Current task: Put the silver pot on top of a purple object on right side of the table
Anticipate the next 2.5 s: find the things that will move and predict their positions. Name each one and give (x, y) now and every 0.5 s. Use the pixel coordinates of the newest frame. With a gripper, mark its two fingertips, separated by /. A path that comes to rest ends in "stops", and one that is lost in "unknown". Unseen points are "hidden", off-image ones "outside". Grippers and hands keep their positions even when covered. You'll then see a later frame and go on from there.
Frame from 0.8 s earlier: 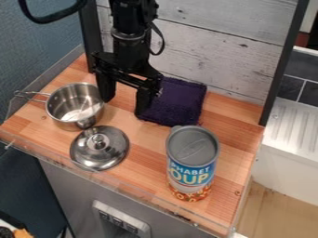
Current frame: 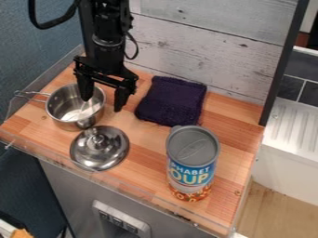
silver pot: (74, 106) (74, 106) (73, 106) (71, 87) (122, 83) (159, 90)
black robot gripper: (87, 100)/(117, 111) (91, 109)/(111, 116) (94, 115)/(104, 119) (97, 97)/(103, 99) (146, 91)/(152, 94) (183, 99)/(190, 102)

